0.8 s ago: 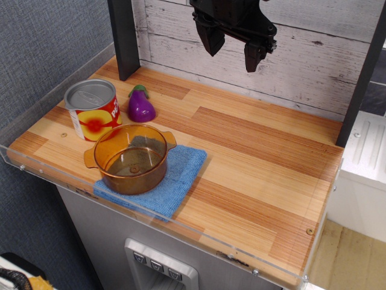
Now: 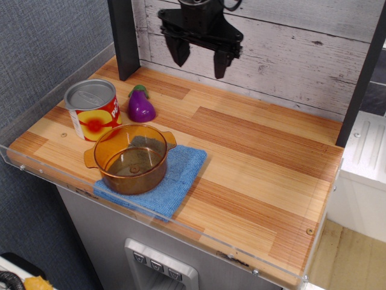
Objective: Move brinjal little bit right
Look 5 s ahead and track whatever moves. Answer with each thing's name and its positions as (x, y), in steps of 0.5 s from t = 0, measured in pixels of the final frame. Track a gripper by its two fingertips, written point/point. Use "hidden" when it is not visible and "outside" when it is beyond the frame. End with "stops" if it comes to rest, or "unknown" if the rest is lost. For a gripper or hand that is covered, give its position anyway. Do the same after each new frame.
purple toy eggplant: (141, 106) (141, 106) (141, 106) (141, 106) (141, 106) (144, 108) (147, 109) (162, 98) (184, 96) (209, 111) (237, 136)
black robot gripper: (180, 66)/(219, 79) (136, 65)/(174, 74) (112, 74)/(148, 82) (118, 87)/(153, 94) (125, 99)/(160, 107) (132, 102)/(159, 108) (137, 103)/(160, 110) (153, 91)/(176, 98) (175, 88)/(199, 95) (201, 101)/(226, 110) (229, 124)/(255, 135)

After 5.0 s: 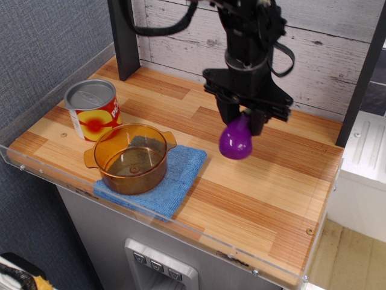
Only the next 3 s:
purple toy eggplant: (237, 136) (245, 150) (254, 163) (258, 169) stops
black robot gripper: (229, 124)/(255, 135) (235, 139)/(263, 150) (241, 153)/(272, 164) (241, 144)/(279, 158) (227, 115)/(270, 130) (200, 80)/(241, 95) (185, 70)/(227, 87)

